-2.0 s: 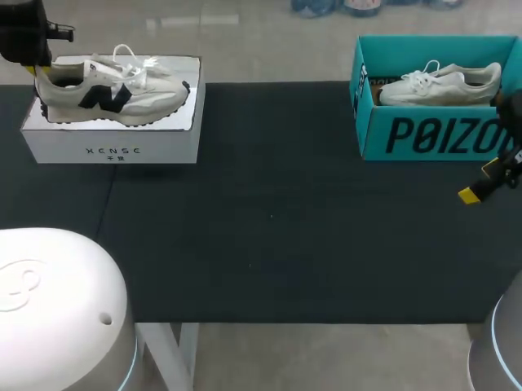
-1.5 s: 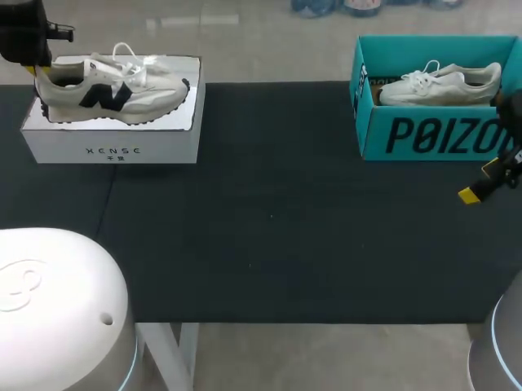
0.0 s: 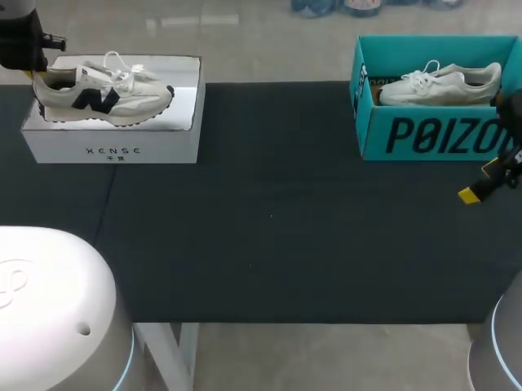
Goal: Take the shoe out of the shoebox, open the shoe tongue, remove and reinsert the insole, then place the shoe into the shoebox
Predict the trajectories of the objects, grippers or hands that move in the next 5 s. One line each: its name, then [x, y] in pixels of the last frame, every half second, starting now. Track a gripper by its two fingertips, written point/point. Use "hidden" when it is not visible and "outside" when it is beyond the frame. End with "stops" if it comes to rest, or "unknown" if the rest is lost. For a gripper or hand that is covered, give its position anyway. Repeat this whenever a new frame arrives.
white sneaker with black logo: [104, 95] [107, 107] [110, 117] [112, 123] stops
robot's left gripper: [39, 77]/[35, 77] [44, 89]/[41, 89] [49, 104]/[46, 103] [52, 111]/[49, 111] [64, 110]/[43, 109] [75, 96]/[36, 98] stops
robot's right gripper: [463, 198]/[484, 175] [463, 198]/[484, 175] [463, 198]/[484, 175] [463, 198]/[484, 175] [463, 198]/[484, 175] [463, 198]/[484, 175] [463, 198]/[484, 175] [473, 196]/[496, 171] [486, 147]/[520, 135] [472, 115]/[508, 105] [470, 113]/[506, 103]

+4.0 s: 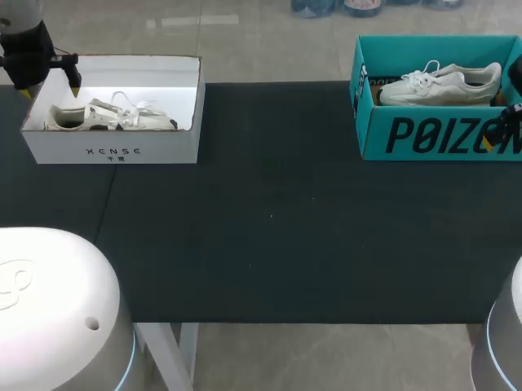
robot's right gripper: [486, 147]/[520, 135] [472, 115]/[508, 105] [470, 113]/[506, 103] [480, 90]/[517, 83] [479, 71]/[513, 66] [478, 66]/[511, 61] [480, 72]/[513, 68] [476, 79]/[509, 76] [474, 80]/[506, 77] [474, 78]/[506, 74] [482, 76]/[503, 74]

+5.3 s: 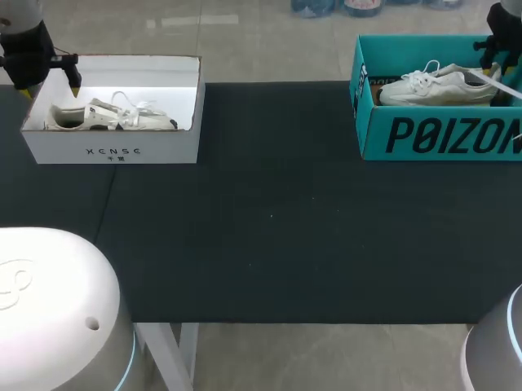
plain white sneaker: [440, 88] [440, 88] [442, 86] [446, 80] [453, 66] [460, 42] [450, 55] [428, 92] [389, 153] [357, 186] [340, 209]
robot's right gripper: [486, 75]/[501, 74] [492, 74]/[498, 73] [496, 71]/[499, 71] [501, 59]/[504, 59] [510, 42]/[513, 42] outside outside [505, 55]/[508, 55] [461, 131]/[464, 131] [426, 167]/[429, 167] [409, 192]/[412, 193]

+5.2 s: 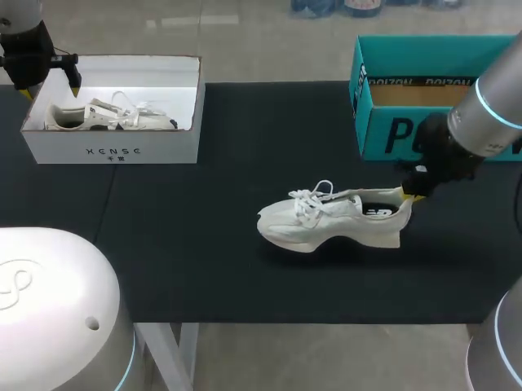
plain white sneaker: [335, 218] [328, 230] [328, 234] stops
robot's right gripper: [403, 198]/[406, 199] [395, 210]/[398, 210] [396, 219]/[399, 219] [385, 213]/[406, 216] [406, 217]/[435, 209] [432, 227]/[444, 207] [440, 225]/[446, 201] [459, 253]/[456, 215] [463, 260]/[463, 219] stops

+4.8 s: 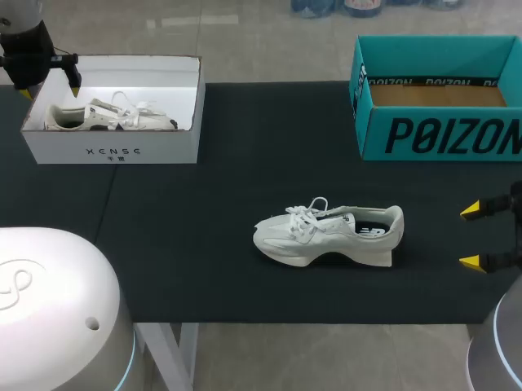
robot's right gripper: [462, 262]/[463, 221] [465, 255]/[467, 219] [468, 256]/[467, 217] [449, 263]/[451, 227] [433, 260]/[431, 226] [417, 260]/[413, 226] [402, 255]/[398, 222] [390, 257]/[386, 224] [386, 258]/[381, 226] [382, 259]/[377, 227] [382, 258]/[378, 229]

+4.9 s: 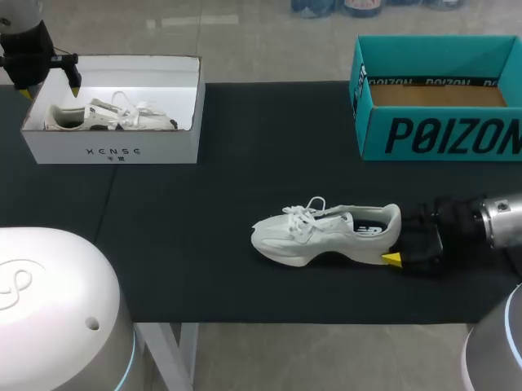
robot's left gripper: [74, 95]/[34, 96] [74, 95]/[34, 96] [74, 95]/[34, 96] [116, 106]/[77, 107] [179, 140]/[138, 143] [207, 154]/[164, 157] [208, 153]/[165, 156] [214, 158]/[173, 172] [216, 177]/[189, 207] [211, 174]/[196, 209] [216, 186]/[216, 224]

